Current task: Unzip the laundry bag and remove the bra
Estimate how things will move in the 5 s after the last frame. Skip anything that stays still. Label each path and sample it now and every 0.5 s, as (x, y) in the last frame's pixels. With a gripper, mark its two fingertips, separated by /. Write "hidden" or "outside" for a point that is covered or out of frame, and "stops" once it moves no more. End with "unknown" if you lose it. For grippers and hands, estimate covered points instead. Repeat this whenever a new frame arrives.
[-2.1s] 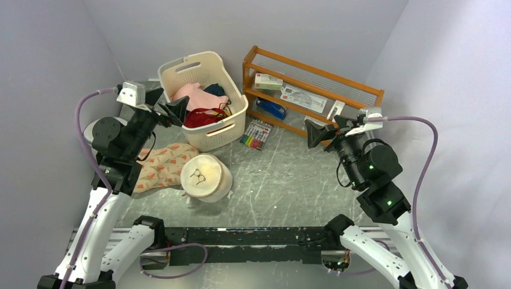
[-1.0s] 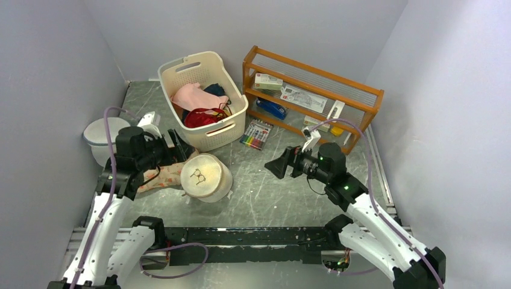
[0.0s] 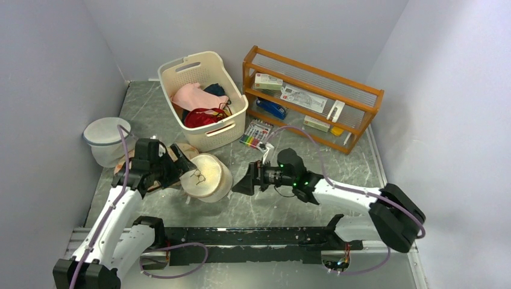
round white mesh laundry bag: (206, 178) (218, 175) (229, 172) (235, 170) (235, 168) (234, 170) (234, 172) (238, 170) stops
robot's left gripper: (180, 179)/(195, 166) (195, 183)/(208, 173) (220, 191)/(234, 184) (226, 187)/(241, 182) (226, 180)/(241, 177) (216, 161)/(234, 163) (215, 147)/(232, 159) (235, 164)/(245, 184) (234, 176)/(242, 195) (233, 173)/(239, 187) (237, 176)/(240, 182)
robot's right gripper: (232, 189)/(243, 182) (223, 190)/(235, 186) (248, 163)/(261, 163) (255, 162)/(269, 161) (251, 169)/(258, 169) (250, 166)/(252, 166) (253, 166)/(254, 166) (256, 162)/(257, 162) stops

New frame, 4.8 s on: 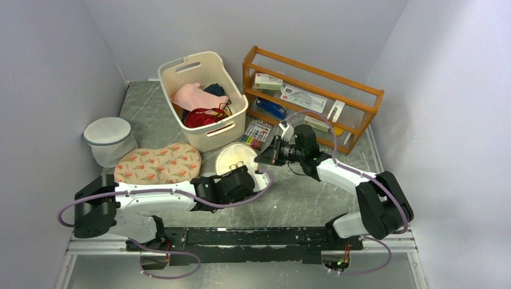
round white mesh laundry bag: (237, 167) (241, 165) (246, 164) stops
robot's left gripper: (235, 174)/(241, 187) (239, 177)/(239, 179) (239, 168)/(239, 168) stops
robot's right gripper: (255, 159)/(255, 159) (256, 157)/(257, 157) (258, 146)/(270, 143) (239, 172)/(247, 162) (237, 168)/(244, 160) (242, 164)/(249, 156) (244, 159)/(246, 157) (245, 157)/(246, 157) (245, 157)/(246, 156) (253, 149)/(253, 149) (260, 145)/(261, 144)

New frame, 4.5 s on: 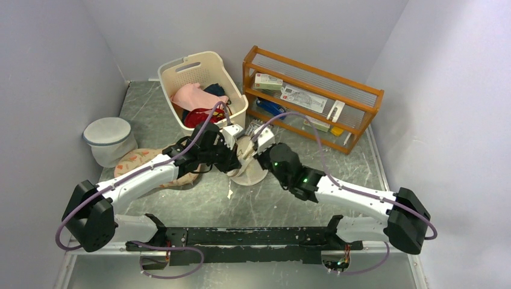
round white mesh laundry bag: (247, 162) (246, 164) (246, 165) (246, 166) (246, 168) (246, 171) (246, 174) stops
robot's left gripper: (240, 166)/(240, 166) (238, 164)/(239, 165) (235, 154)/(247, 164) (239, 161)/(246, 164) (242, 165)/(242, 165) (237, 166)/(237, 166) (231, 167)/(233, 169) (233, 166)/(244, 176) (244, 164)/(253, 171) (247, 168)/(249, 169) (245, 162)/(245, 162)
robot's right gripper: (256, 146)/(256, 146) (259, 145)/(260, 145) (252, 152)/(253, 152) (251, 156)/(251, 156) (251, 158)/(251, 158) (256, 150)/(256, 150) (258, 148)/(259, 147) (255, 155)/(255, 155) (254, 158)/(254, 158) (255, 159)/(255, 158) (261, 151)/(261, 151)

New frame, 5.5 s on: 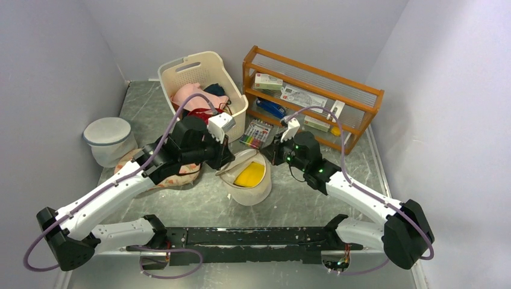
robot's left gripper: (235, 158)/(235, 158) (232, 163)/(241, 170) (250, 162)/(263, 174) (253, 164)/(264, 171) (257, 168)/(257, 168) (249, 162)/(249, 162) (246, 165)/(246, 165) (244, 163)/(261, 175) (247, 158)/(267, 171) (251, 162)/(265, 170) (254, 164)/(271, 170)

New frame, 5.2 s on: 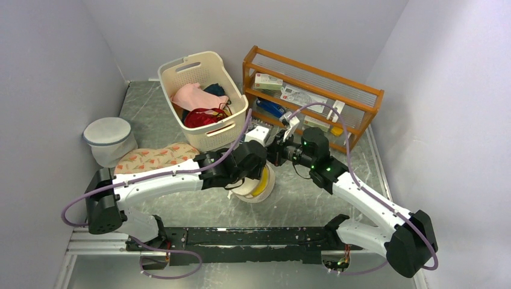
robot's left gripper: (257, 164)/(263, 167) (256, 164)/(256, 164) (251, 174)/(251, 174) (249, 174)/(249, 174) (240, 152)/(240, 152) (238, 144)/(238, 144) (227, 139)/(227, 139) (211, 160)/(211, 160) (196, 157)/(212, 153) (240, 167)/(252, 171) (253, 177)/(267, 181)
robot's right gripper: (258, 151)/(258, 151) (259, 152)/(259, 152) (252, 151)/(253, 151) (247, 155)/(247, 154) (262, 153)/(283, 148) (257, 191)/(279, 188) (281, 183)/(286, 183) (282, 163)/(284, 163) (274, 164)/(275, 163) (271, 166)/(272, 165) (270, 166)/(272, 166)

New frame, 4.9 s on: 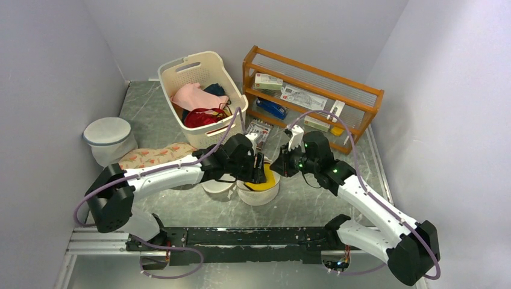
yellow bra with black straps: (260, 177) (260, 179) (261, 179) (263, 171) (252, 144) (233, 105) (215, 67) (206, 71) (208, 99) (212, 109) (214, 113)
robot's left gripper: (253, 177)/(266, 181) (254, 180)/(272, 188) (257, 179)/(262, 181) (254, 163)/(256, 163) (265, 154)/(266, 155) (253, 97)/(254, 98) (205, 10)/(207, 10) (190, 11)/(191, 11) (205, 93)/(206, 93) (209, 109)/(216, 107) (204, 123)/(219, 121)

